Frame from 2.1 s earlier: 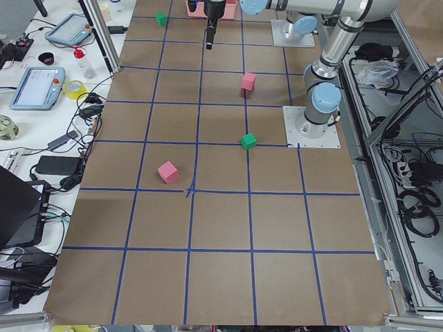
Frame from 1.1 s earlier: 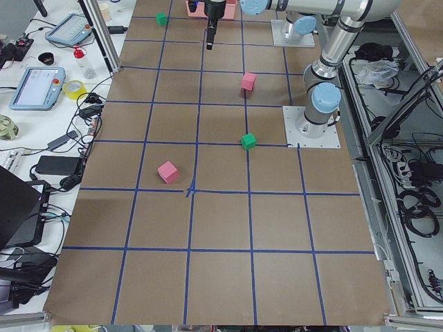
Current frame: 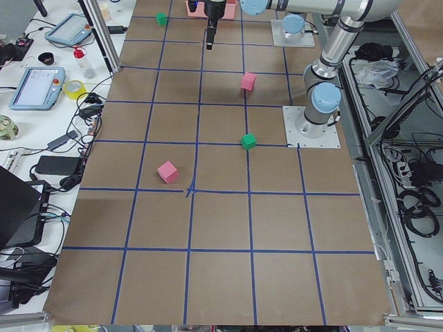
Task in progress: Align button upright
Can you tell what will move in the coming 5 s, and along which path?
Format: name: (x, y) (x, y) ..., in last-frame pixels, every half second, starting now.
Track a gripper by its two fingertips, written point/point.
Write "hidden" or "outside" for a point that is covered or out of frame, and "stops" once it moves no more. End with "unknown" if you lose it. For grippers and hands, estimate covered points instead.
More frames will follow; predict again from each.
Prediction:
robot's right gripper: outside outside outside outside outside outside outside outside (206, 2)/outside (207, 4)/outside (208, 5)/outside

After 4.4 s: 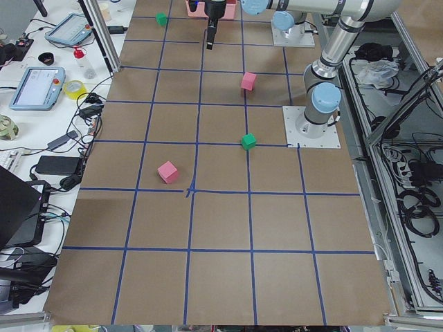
robot's right gripper: (207, 4)/outside (208, 5)/outside (210, 6)/outside (211, 7)/outside (211, 8)/(211, 1) (212, 9)/(212, 2) (212, 9)/(212, 3) (213, 10)/(213, 5) (212, 9)/(212, 6) (212, 5)/(212, 2) outside

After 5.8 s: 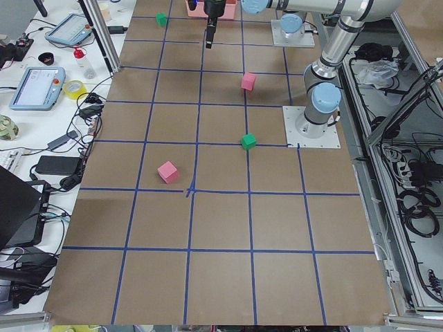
robot's right gripper: outside (194, 16)/(195, 12) (192, 45)/(193, 41) (196, 65)/(197, 61) (196, 71)/(197, 67) (198, 72)/(198, 68) (199, 73)/(200, 65) (196, 54)/(198, 44) (202, 10)/(203, 1) outside outside

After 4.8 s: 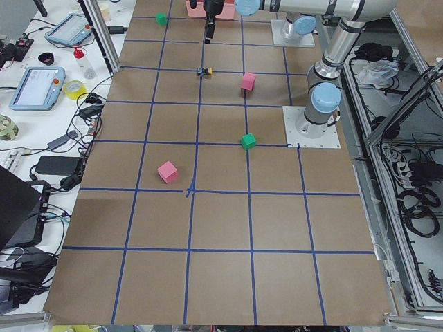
yellow-capped push button: (204, 71) (204, 71) (204, 71) (204, 71) (204, 71) (204, 71) (201, 68) (197, 64) (193, 60) hidden hidden
robot's left gripper: (207, 44)/(206, 31) (208, 47)/(207, 33) (208, 56)/(207, 43) (209, 64)/(207, 52) (206, 71)/(204, 59) (207, 77)/(205, 66) (206, 77)/(206, 70) (202, 71)/(202, 67) (196, 65)/(195, 61) (200, 59)/(197, 55) (202, 60)/(197, 56)

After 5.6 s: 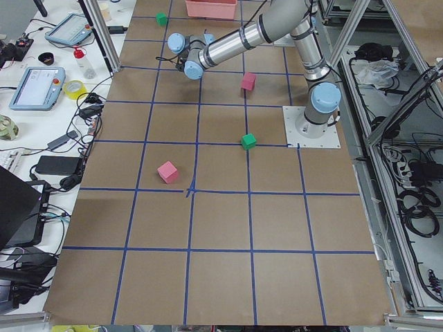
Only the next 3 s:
robot's left gripper: (203, 65)/(198, 62) (204, 65)/(192, 58) (201, 48)/(189, 36) (216, 35)/(210, 20) (217, 38)/(219, 25) (213, 41)/(216, 29) (209, 42)/(211, 29)

